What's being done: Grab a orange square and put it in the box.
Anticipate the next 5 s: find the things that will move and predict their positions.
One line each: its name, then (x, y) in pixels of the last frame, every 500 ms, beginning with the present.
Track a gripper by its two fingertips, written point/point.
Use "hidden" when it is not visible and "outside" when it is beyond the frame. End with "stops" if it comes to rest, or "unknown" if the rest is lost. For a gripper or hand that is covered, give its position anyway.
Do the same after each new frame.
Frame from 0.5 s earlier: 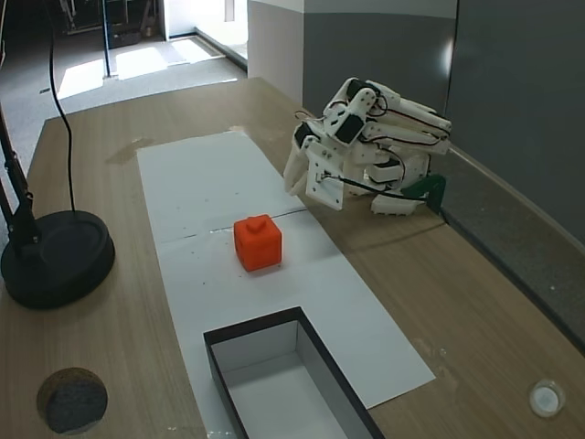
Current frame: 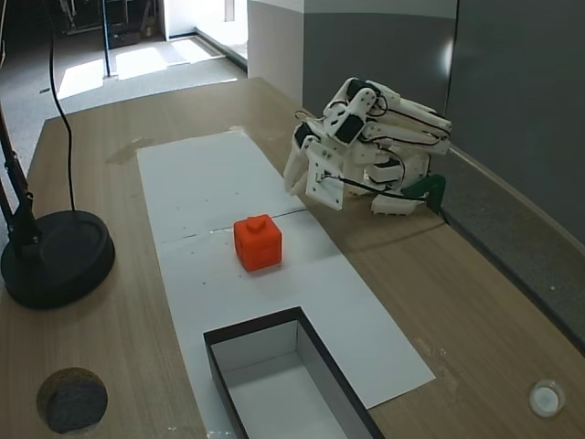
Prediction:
orange cube: (258, 242) (258, 242) (258, 242) (258, 242) (257, 243) (256, 244) (225, 232) (202, 235) (218, 286) (239, 307) (269, 301)
white robot gripper: (287, 191)/(292, 195) (270, 167)/(281, 183) (253, 143)/(270, 171) (243, 157)/(274, 184) (240, 195)/(281, 209) (238, 230)/(273, 227) (209, 228)/(242, 222) (188, 227)/(222, 224) (205, 281)/(237, 270) (229, 303)/(259, 286) (263, 298)/(289, 278)

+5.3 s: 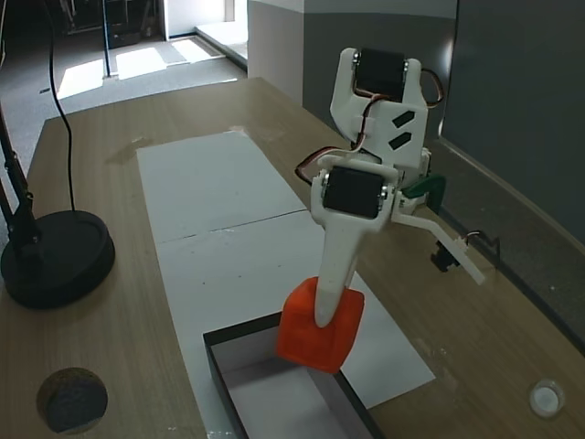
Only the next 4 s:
orange cube: (321, 326) (302, 334) (290, 340) (293, 363) (299, 425) (301, 436) stops
white robot gripper: (322, 326)/(336, 301) (303, 335)/(320, 310) (289, 341)/(309, 316) (283, 340)/(308, 319) (226, 261)/(244, 258) outside outside outside (311, 51)/(309, 58)

